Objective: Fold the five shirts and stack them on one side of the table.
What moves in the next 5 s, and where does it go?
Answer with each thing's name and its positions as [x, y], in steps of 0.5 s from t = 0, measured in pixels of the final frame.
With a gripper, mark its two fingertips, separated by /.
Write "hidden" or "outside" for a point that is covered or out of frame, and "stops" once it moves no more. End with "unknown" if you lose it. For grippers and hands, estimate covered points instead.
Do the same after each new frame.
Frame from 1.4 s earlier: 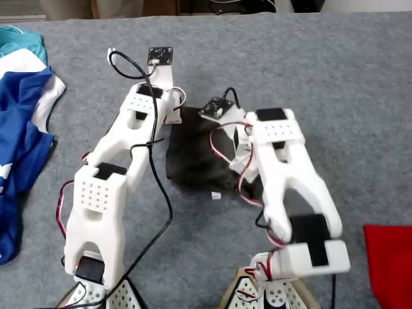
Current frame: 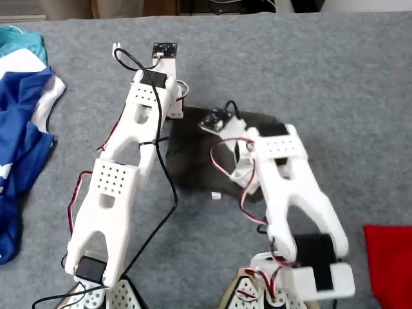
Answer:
folded dark olive shirt: [223, 152] [223, 152] [223, 152] [223, 152] [223, 150] [227, 138] [230, 126] stops
left gripper: [164, 117]/[170, 118] [155, 112]/[161, 113] [146, 107]/[152, 108] [136, 103]/[142, 104] [123, 105]/[129, 106] [105, 106]/[111, 106] [88, 107]/[94, 106] [88, 107]/[94, 106] [79, 108]/[85, 107] [69, 100]/[75, 98] [61, 120]/[67, 119]
right gripper: [245, 184]/[250, 181] [252, 170]/[261, 168] [259, 157]/[273, 154] [263, 147]/[278, 145] [253, 148]/[262, 146] [256, 129]/[264, 127] [258, 110]/[265, 108] [266, 102]/[277, 102] [269, 101]/[284, 104] [269, 118]/[288, 125] [269, 122]/[288, 132]

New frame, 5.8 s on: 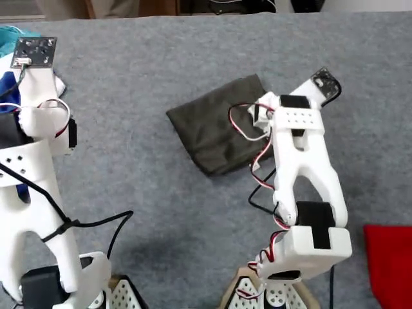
folded dark olive shirt: [230, 126] [230, 126] [230, 125] [231, 125] [234, 125] [300, 142] [363, 184] [394, 224] [401, 240] [405, 248] [406, 252]
left gripper: [51, 154]/[58, 154] [51, 154]/[58, 154] [51, 156]/[57, 155] [50, 158]/[57, 157] [50, 164]/[57, 163] [50, 173]/[56, 172] stops
right gripper: [259, 122]/[272, 138] [256, 123]/[268, 139] [258, 124]/[267, 137] [261, 124]/[268, 133] [268, 121]/[272, 126] [340, 122]/[344, 127] outside outside outside outside outside

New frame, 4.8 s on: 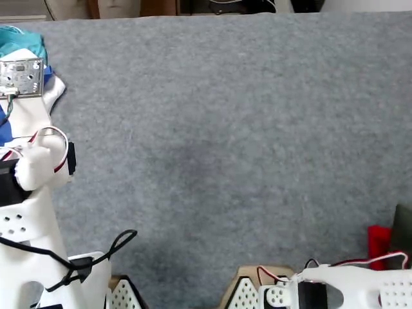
blue shirt with white logo: [17, 152] [17, 152] [17, 152] [17, 152] [17, 152] [17, 152] [17, 152] [17, 151] [32, 148] [50, 151] [63, 157]
left gripper: [50, 175]/[56, 174] [50, 175]/[56, 174] [50, 175]/[56, 174] [43, 176]/[49, 174] [18, 201]/[24, 197] outside outside outside [69, 155]/[75, 154] [80, 168]/[85, 168] [98, 188]/[103, 189]
right gripper: outside outside outside outside [297, 149]/[308, 151] [203, 137]/[212, 135] [171, 140]/[178, 135] [170, 140]/[177, 136] [230, 122]/[238, 121] [273, 135]/[281, 134] [282, 175]/[290, 173]

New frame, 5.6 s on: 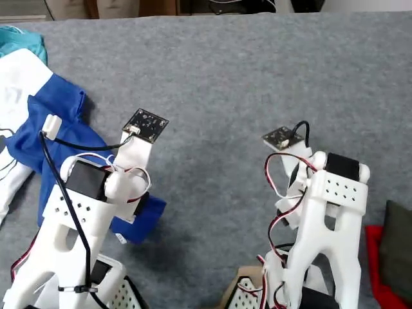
blue shirt with white logo: [79, 165] [77, 165] [88, 170] stops
left gripper: [119, 213]/[125, 216] [113, 211]/[119, 213] [112, 201]/[120, 204] [189, 217]/[195, 223] [243, 231]/[247, 239] [255, 237]/[257, 245] [255, 237]/[257, 245] [255, 237]/[257, 244] [251, 230]/[254, 237] [249, 225]/[252, 233] [249, 225]/[252, 233]
right gripper: [293, 222]/[301, 219] [337, 210]/[344, 209] outside outside outside outside outside outside outside outside outside

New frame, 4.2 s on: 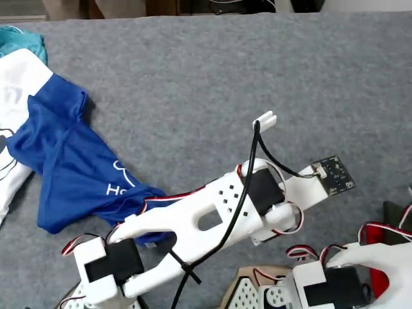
folded dark olive shirt: [401, 251] [401, 251] [401, 251] [401, 251] [401, 251] [403, 250] [407, 248] [409, 250] [408, 254] [405, 256] [403, 259]
left gripper: [249, 225]/[252, 233] [249, 225]/[252, 233] [249, 226]/[252, 233] [248, 226]/[252, 234] [248, 225]/[251, 233] [248, 225]/[251, 232] [248, 225]/[251, 232] [248, 225]/[251, 232] [247, 223]/[250, 231] [242, 217]/[246, 225] [238, 211]/[242, 218]
right gripper: outside outside outside [404, 284]/[409, 286] [400, 283]/[407, 283] [400, 284]/[406, 285] [398, 289]/[404, 291] [396, 293]/[402, 295] [396, 294]/[401, 296] [394, 289]/[400, 290] [390, 287]/[397, 288]

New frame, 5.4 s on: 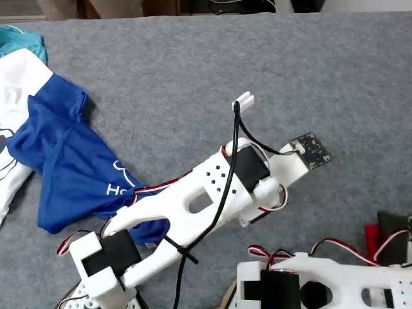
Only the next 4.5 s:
left gripper: [235, 207]/[239, 214] [227, 194]/[232, 201] [206, 168]/[212, 173] [173, 153]/[180, 156] [112, 140]/[121, 142] outside outside outside outside outside
right gripper: [382, 296]/[389, 297] [380, 296]/[388, 297] [391, 271]/[401, 272] [402, 241]/[410, 247] outside [228, 176]/[236, 164] [177, 170]/[183, 154] [149, 180]/[153, 169] [188, 142]/[193, 133] [191, 130]/[198, 122]

